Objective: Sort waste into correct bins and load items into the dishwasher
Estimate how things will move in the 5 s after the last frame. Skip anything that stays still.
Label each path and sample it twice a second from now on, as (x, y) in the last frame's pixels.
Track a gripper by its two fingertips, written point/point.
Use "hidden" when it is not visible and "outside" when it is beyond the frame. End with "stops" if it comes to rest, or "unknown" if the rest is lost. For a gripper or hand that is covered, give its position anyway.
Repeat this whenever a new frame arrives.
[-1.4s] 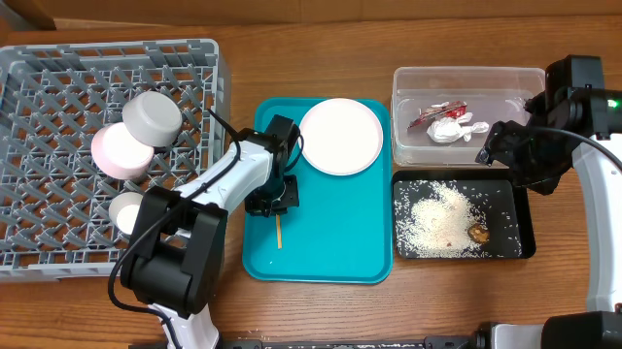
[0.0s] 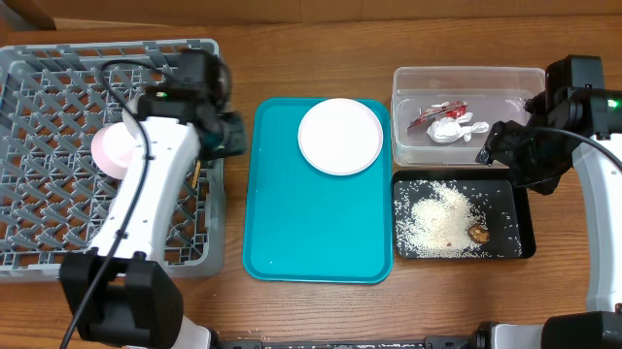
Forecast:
pale pink plate: (340, 137) (340, 137) (326, 142) (285, 123) (247, 76) (214, 111) (204, 137) (203, 147) stops
robot's left gripper: (224, 148)/(240, 145) (330, 137)/(357, 151) (339, 176)/(346, 181) (339, 151)/(339, 151) (259, 87)/(259, 87) (222, 105)/(227, 103) (181, 129)/(214, 113) (158, 169)/(206, 150) (166, 190)/(219, 179) (155, 227)/(213, 221) (159, 244)/(216, 237)
robot's right gripper: (478, 161)/(515, 179) (478, 161)/(515, 179) (478, 161)/(515, 179) (478, 161)/(515, 179) (478, 161)/(515, 179) (478, 162)/(515, 180) (465, 127)/(507, 147) (425, 125)/(473, 130) (440, 145)/(490, 154) (464, 193)/(518, 202) (465, 195)/(519, 204)

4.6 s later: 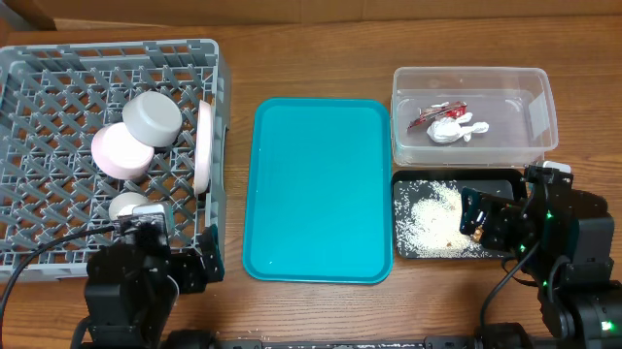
robot's left gripper: (157, 235)/(214, 229) (159, 244)/(216, 237) (159, 245)/(216, 238) (159, 245)/(216, 238) (159, 245)/(216, 238) (157, 235)/(214, 229) (173, 194)/(226, 196) (185, 204)/(236, 206) stops
robot's right gripper: (464, 192)/(518, 202) (468, 192)/(523, 199) (472, 187)/(529, 182) (452, 197)/(502, 195) stops

